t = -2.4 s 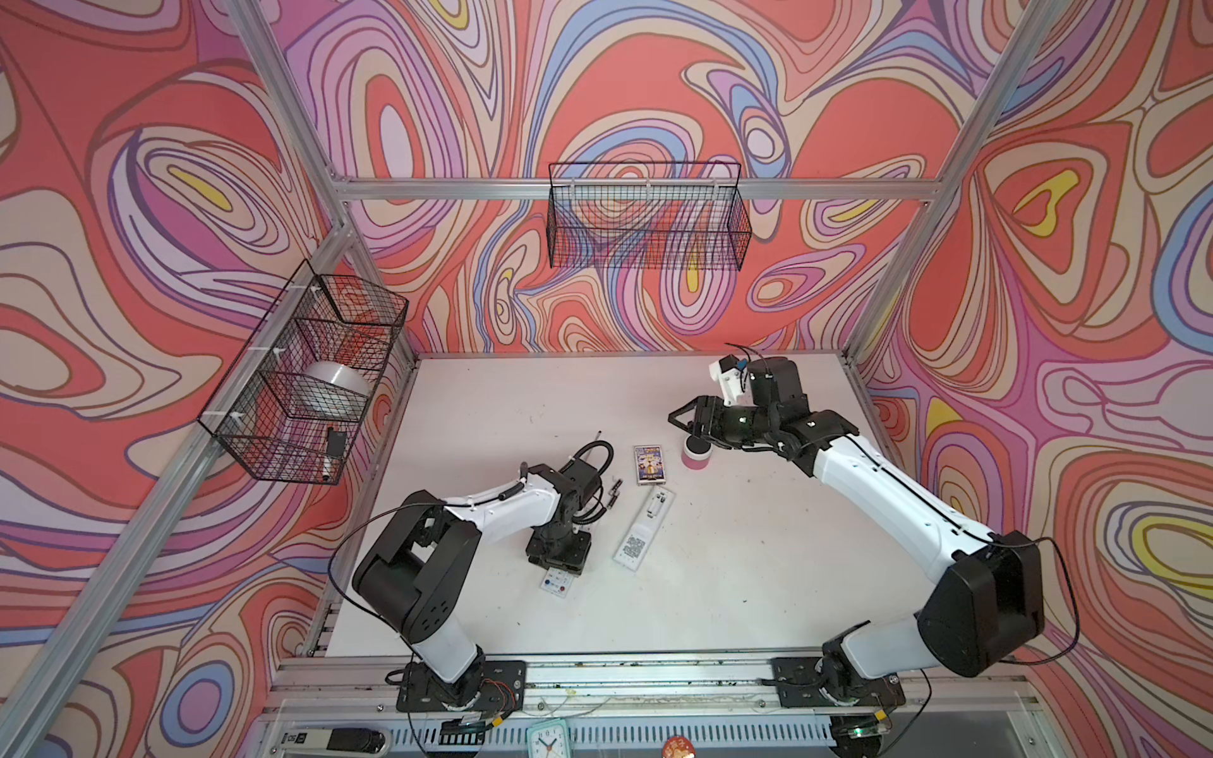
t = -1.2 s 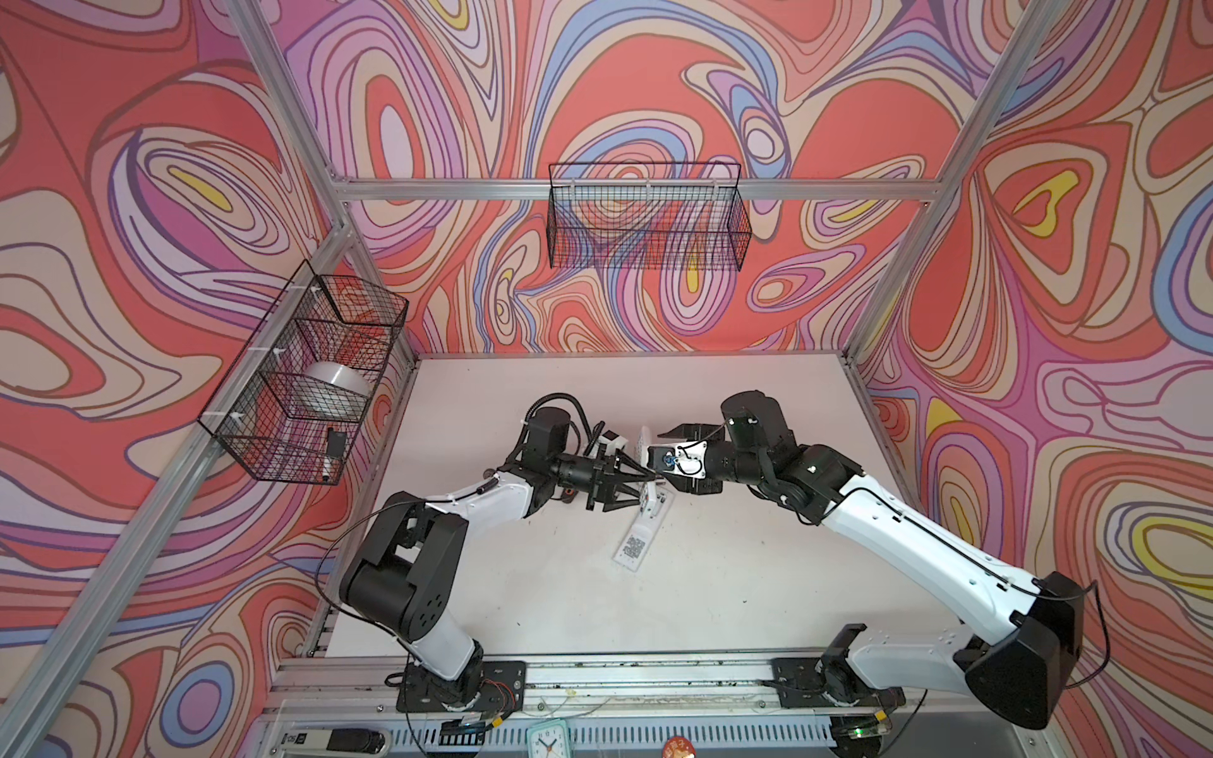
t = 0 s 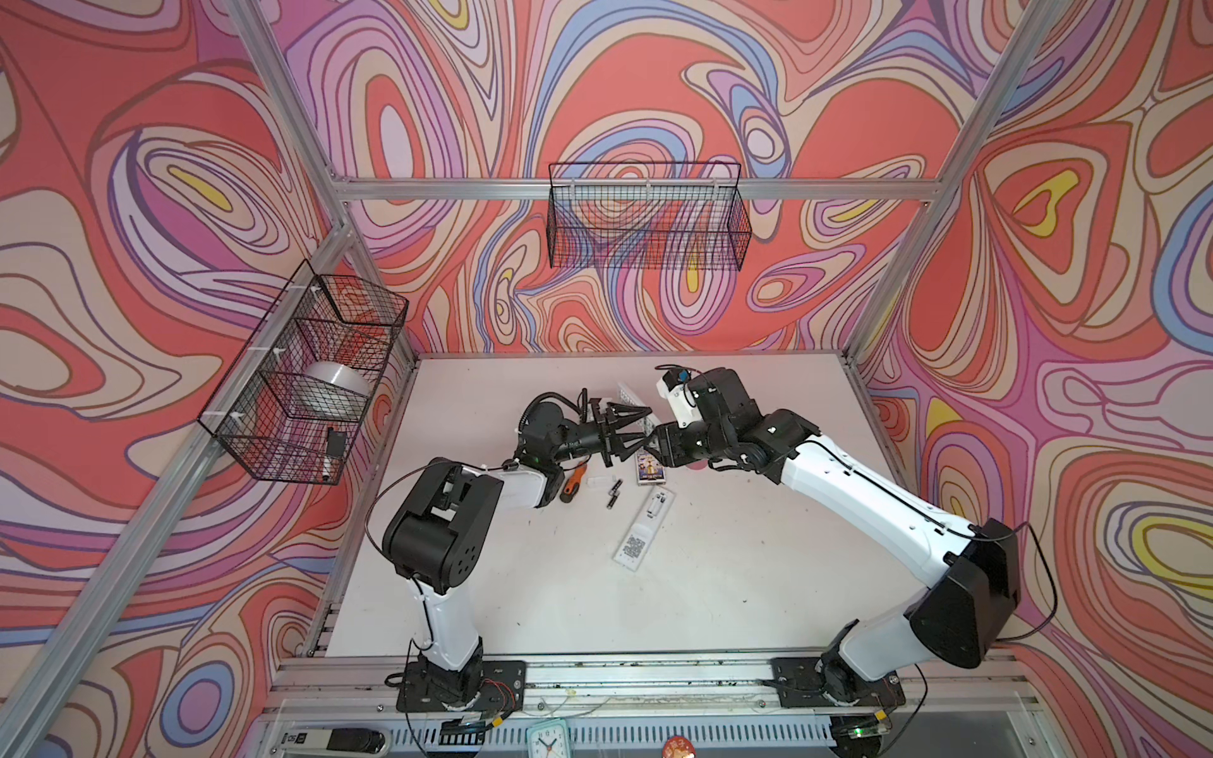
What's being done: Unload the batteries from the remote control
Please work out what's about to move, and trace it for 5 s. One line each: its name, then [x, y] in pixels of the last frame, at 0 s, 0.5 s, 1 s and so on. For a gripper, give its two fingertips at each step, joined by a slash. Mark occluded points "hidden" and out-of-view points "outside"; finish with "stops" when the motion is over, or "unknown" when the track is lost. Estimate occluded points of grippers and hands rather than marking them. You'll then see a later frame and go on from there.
long white remote control: [637, 409] [638, 415] [659, 413] [676, 410] [656, 435] [643, 447] [634, 455] [630, 457] [630, 434] [633, 418] [636, 417]
robot's left gripper: [654, 434]/[651, 413] [650, 435]/[648, 414] [648, 453]/[645, 411] [608, 435]/[642, 424] [604, 463]/[635, 498] [624, 423]/[649, 460] [641, 436]/[653, 465] [642, 438]/[652, 460] [615, 389]/[632, 396] [632, 379]/[642, 386] [640, 383]/[647, 392]
robot's right gripper: [645, 444]/[664, 439] [652, 433]/[658, 431] [659, 425]/[666, 424] [682, 401]/[690, 402] [669, 430]/[676, 432] [655, 442]/[661, 444] [649, 448]/[655, 450] [644, 437]/[660, 444] [679, 419]/[692, 416] [636, 448]/[645, 431] [628, 459]/[633, 441]

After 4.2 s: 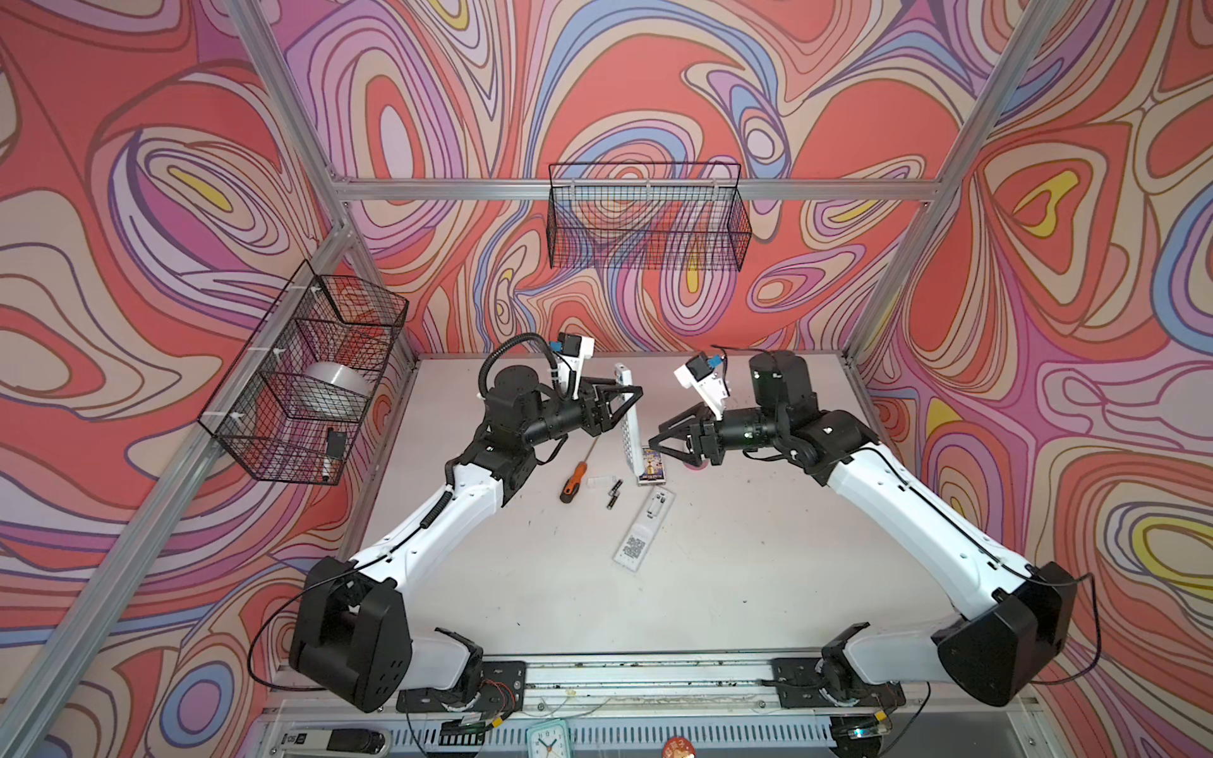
long white remote control: [631, 419] [634, 418] [637, 417] [646, 430] [670, 500] [684, 542] [684, 542] [686, 543] [689, 544] [678, 454] [667, 368]
white battery cover: hidden hidden hidden hidden hidden hidden hidden hidden hidden [682, 400] [688, 335]
robot's left gripper: [626, 383]/[640, 390] [637, 380]/[645, 388] [640, 383]/[647, 392] [638, 382]/[649, 392] [607, 415]/[625, 413] [589, 445]/[612, 440] [582, 460]/[607, 455] [581, 460]/[606, 455] [581, 460]/[607, 455] [602, 441]/[616, 422] [647, 406]/[643, 375]
robot's right gripper: [651, 443]/[661, 430] [633, 451]/[641, 433] [628, 459]/[633, 442] [640, 454]/[649, 436] [662, 461]/[672, 442] [651, 521]/[665, 505] [659, 544]/[674, 525] [661, 545]/[676, 526] [659, 542]/[672, 527] [668, 438]/[681, 432] [671, 344]/[676, 335]

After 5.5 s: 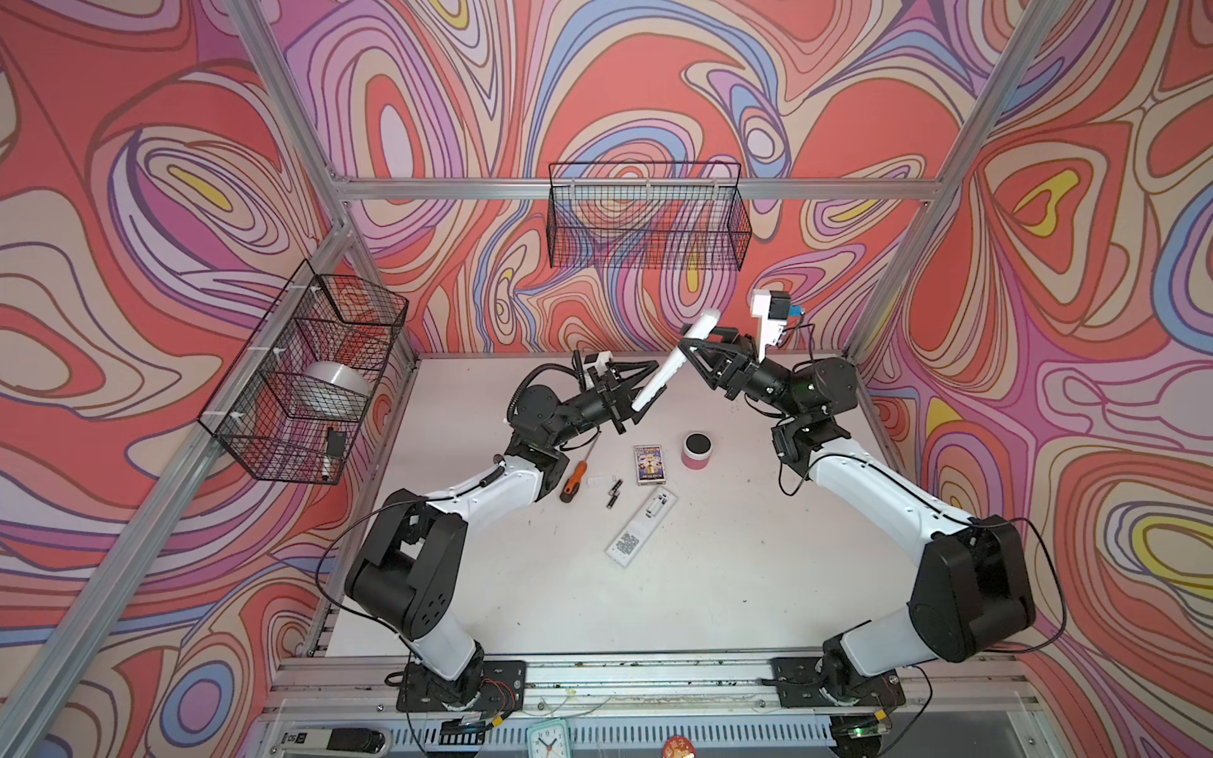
long white remote control: [673, 362] [686, 368] [690, 381] [665, 412] [649, 487] [642, 531] [649, 517] [654, 505] stops
white battery cover: [697, 332] [718, 347] [728, 370] [699, 411] [674, 500] [662, 551] [669, 533] [675, 518] stops
robot's left gripper: [664, 384]/[657, 364] [664, 379]/[656, 361] [658, 376]/[655, 369] [630, 379]/[628, 372] [620, 465]/[625, 461] [632, 504]/[637, 502] [635, 483]/[641, 481] [634, 472]/[639, 470] stops
robot's right gripper: [682, 341]/[683, 329] [699, 356]/[700, 341] [702, 373]/[702, 354] [725, 367]/[734, 367] [712, 411]/[730, 424] [691, 464]/[714, 476] [685, 489]/[709, 502] [677, 501]/[698, 518] [666, 504]/[688, 520] [660, 497]/[682, 513] [658, 495]/[680, 510]

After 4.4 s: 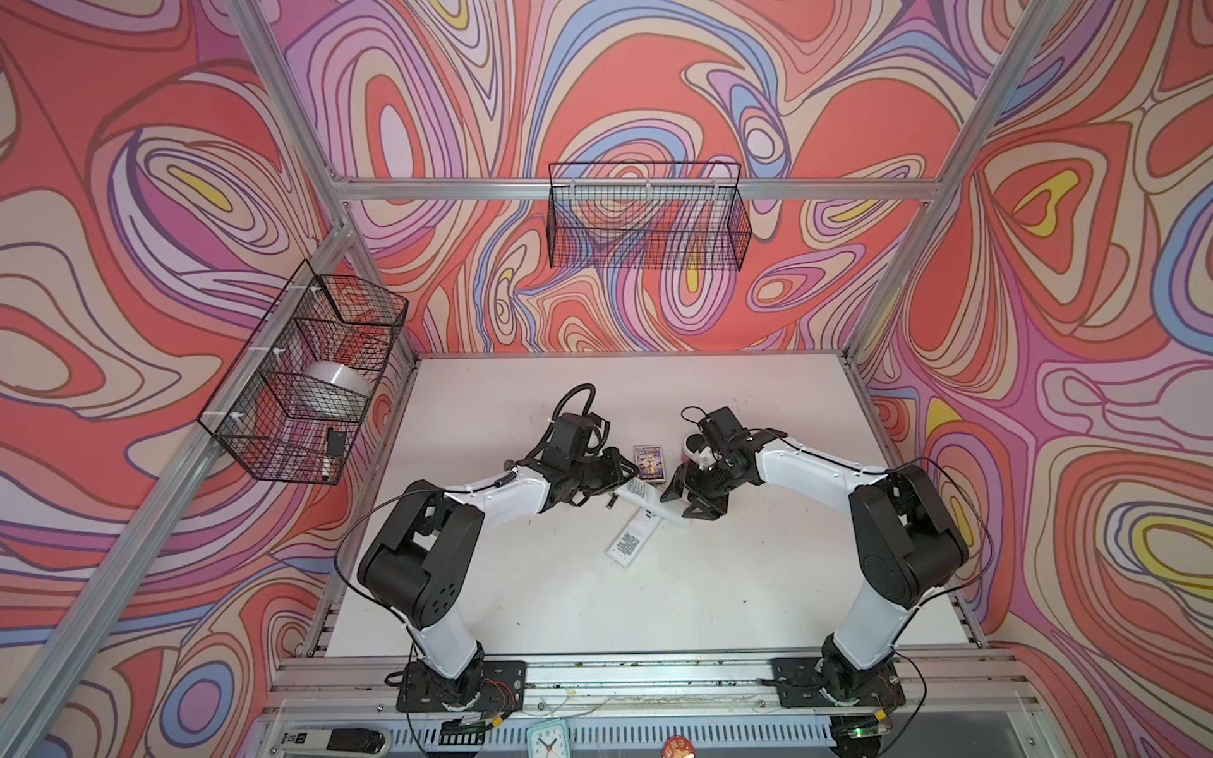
long white remote control: [654, 502] [652, 500] [650, 497] [652, 496] [654, 496] [654, 496] [654, 497] [655, 498] [657, 501] [660, 511] [658, 532]
white battery cover: [675, 514] [673, 511] [671, 508] [679, 504] [684, 500] [684, 500] [688, 500] [704, 498] [716, 499] stops
robot's left gripper: [633, 473]/[638, 471] [629, 471]/[634, 468] [628, 470]/[633, 468] [638, 467]/[645, 466] [635, 467]/[642, 466] [637, 468]/[643, 468] [638, 469]/[644, 468] [640, 467]/[647, 466] [641, 473]/[647, 472] [639, 483]/[644, 481] [626, 520]/[635, 516]
robot's right gripper: [662, 500]/[683, 515] [658, 496]/[681, 510] [658, 496]/[683, 507] [672, 496]/[699, 500] [699, 486]/[726, 496] [676, 491]/[701, 500] [686, 498]/[692, 499] [696, 494]/[701, 494] [706, 487]/[723, 492] [708, 473]/[733, 481] [705, 471]/[730, 480]

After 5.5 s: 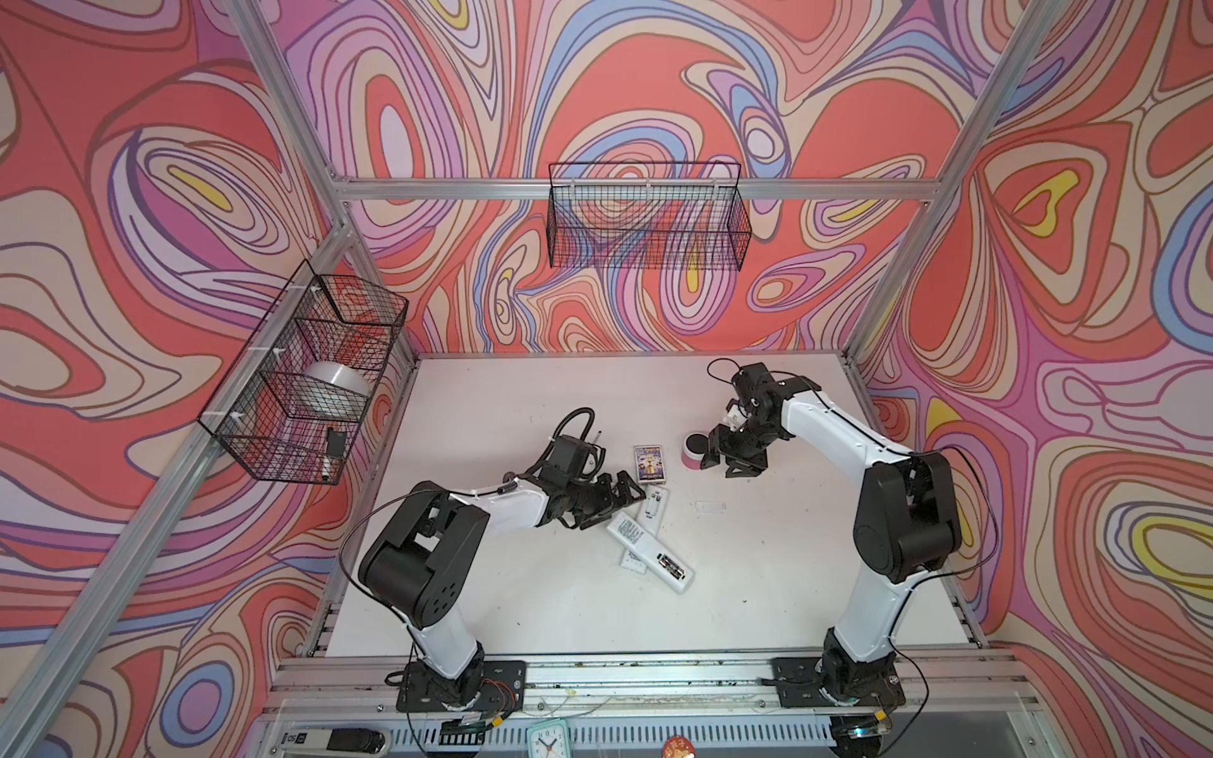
orange-handled screwdriver: [576, 472] [576, 472] [576, 472] [576, 472] [572, 469] [559, 436] [595, 422] [608, 417] [611, 418] [623, 416] [632, 415]
robot's left gripper: [611, 513]/[644, 496] [565, 459]/[606, 460] [569, 452]/[591, 456] [570, 466]/[587, 470] [573, 475]/[579, 476] [563, 438]/[569, 433] [600, 425]/[602, 417] [616, 421]/[618, 413] [616, 421]/[618, 413] [599, 421]/[617, 386] [593, 419]/[602, 387]
robot's right gripper: [703, 466]/[727, 475] [695, 461]/[718, 471] [697, 460]/[720, 470] [697, 461]/[721, 471] [698, 459]/[722, 469] [681, 411]/[699, 421] [612, 432]/[633, 434] [609, 436]/[631, 437] [614, 437]/[625, 437] [642, 432]/[652, 435] [652, 439]/[657, 445]

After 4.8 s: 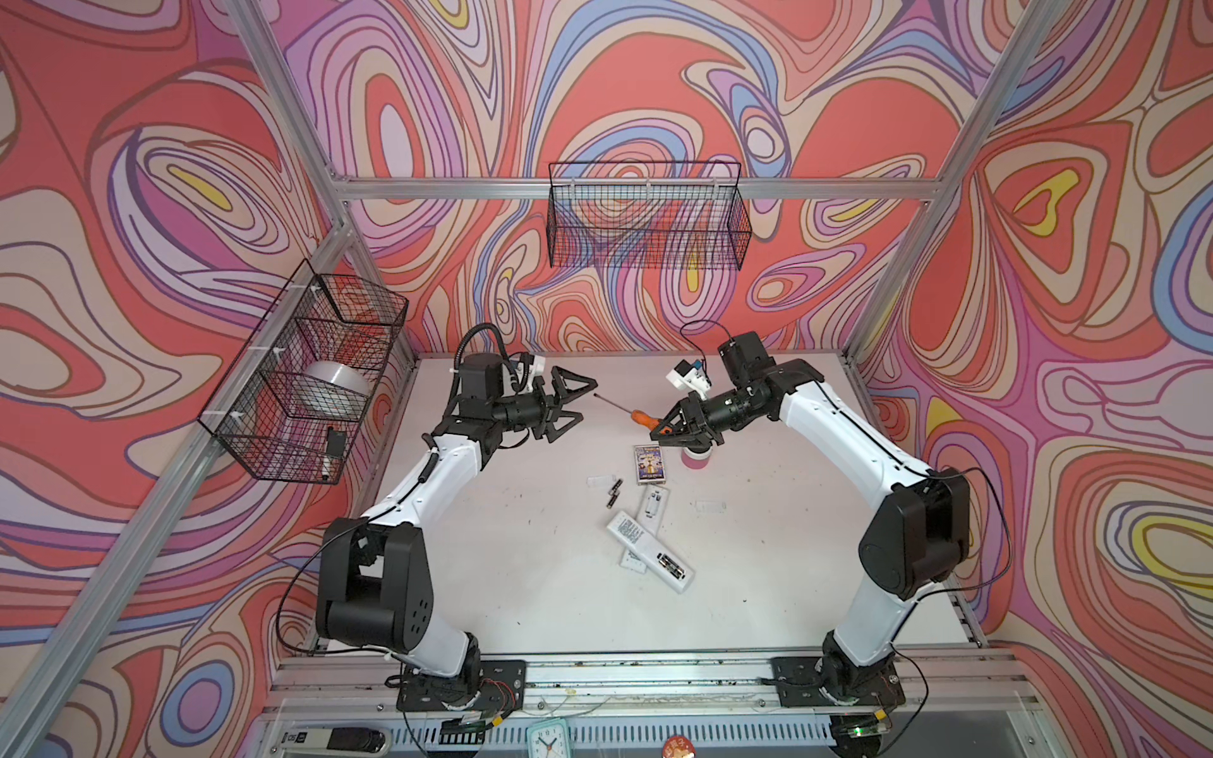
orange-handled screwdriver: [633, 413] [631, 417] [627, 413] [626, 413] [627, 415] [630, 410] [647, 413] [685, 429] [710, 448] stops
robot's left gripper: [583, 416]/[596, 385] [599, 402]/[602, 380] [603, 383]/[603, 377] [601, 385]/[601, 383] [600, 399]/[600, 397] [599, 397]/[599, 395] [600, 406]/[600, 398] [569, 462]/[599, 442] [603, 529]/[626, 523] [609, 536]/[625, 531] [617, 531]/[627, 527]
robot's right gripper: [653, 437]/[660, 442] [652, 441]/[656, 448] [650, 440]/[653, 446] [648, 433]/[651, 440] [639, 416]/[647, 429] [640, 411]/[645, 418] [646, 412]/[650, 417] [704, 431]/[713, 435] [724, 446]/[735, 449] stops

